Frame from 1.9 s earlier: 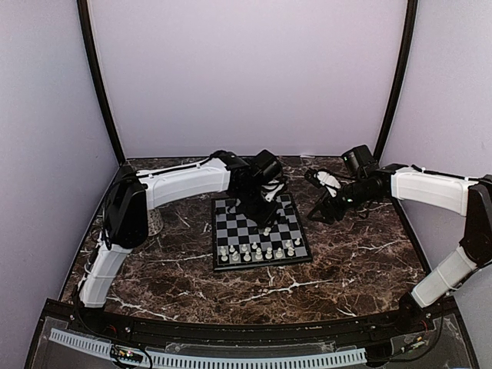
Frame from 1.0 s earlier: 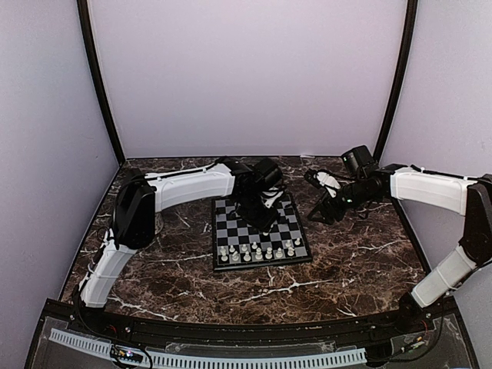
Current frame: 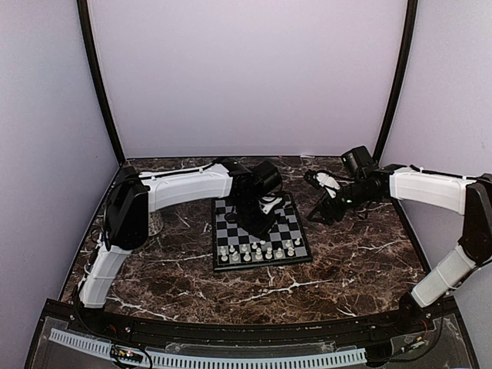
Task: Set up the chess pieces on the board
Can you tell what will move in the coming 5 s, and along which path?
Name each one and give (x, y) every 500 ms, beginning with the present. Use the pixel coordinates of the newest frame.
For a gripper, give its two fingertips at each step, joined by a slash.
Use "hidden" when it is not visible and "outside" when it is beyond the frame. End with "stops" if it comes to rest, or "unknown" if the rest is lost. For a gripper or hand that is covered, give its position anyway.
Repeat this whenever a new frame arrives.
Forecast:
white rook: hidden hidden hidden hidden hidden (268, 227) (268, 227) (268, 227) (268, 227) (268, 227) (278, 230)
left gripper: (261, 240)/(265, 238) (261, 244)/(266, 241) (262, 244)/(267, 241) (263, 243)/(268, 241) (263, 242)/(270, 239) (264, 228)/(271, 225) (264, 221)/(271, 218) (264, 226)/(271, 223) (265, 228)/(271, 225) (266, 228)/(271, 225) (275, 231)/(280, 229)

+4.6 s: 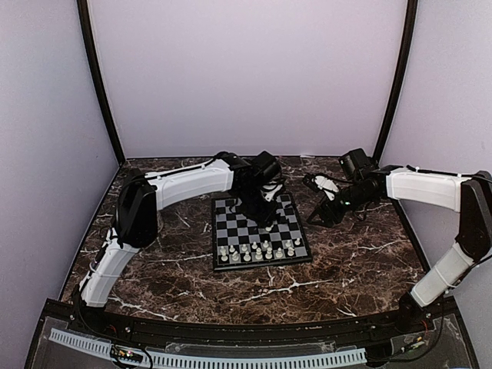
white rook: (268, 227) (281, 232) (294, 237) (302, 246) (300, 249) stops
left gripper: (266, 228)/(271, 225) (279, 233)/(284, 230) (292, 238)/(297, 235) (299, 247)/(305, 244) (297, 250)/(304, 247) (297, 250)/(304, 247) (294, 243)/(302, 240) (270, 214)/(277, 211) (268, 217)/(274, 214) (268, 222)/(274, 219) (268, 226)/(274, 223)
right gripper: (307, 221)/(324, 226) (314, 215)/(331, 220) (320, 208)/(337, 214) (324, 206)/(341, 213) stops

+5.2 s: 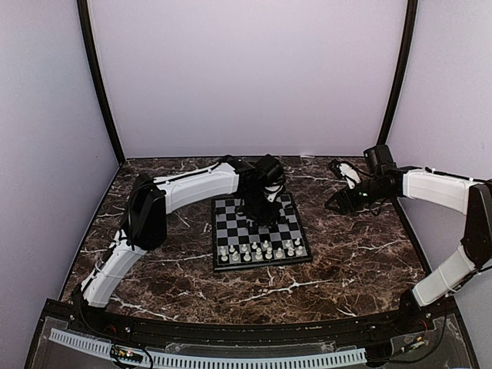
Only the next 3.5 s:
white pawn: (271, 224) (271, 224) (271, 224) (275, 239) (276, 243) stops
left gripper: (268, 227)/(274, 224) (268, 224)/(273, 222) (268, 224)/(273, 222) (274, 240)/(278, 238) (274, 244)/(279, 242) (274, 246)/(280, 243) (279, 232)/(286, 229) (279, 208)/(286, 205)
right gripper: (324, 206)/(341, 213) (324, 206)/(341, 213) (324, 206)/(341, 213) (324, 206)/(341, 213) (324, 206)/(341, 213) (324, 207)/(341, 214) (324, 206)/(341, 213) (326, 188)/(343, 195)

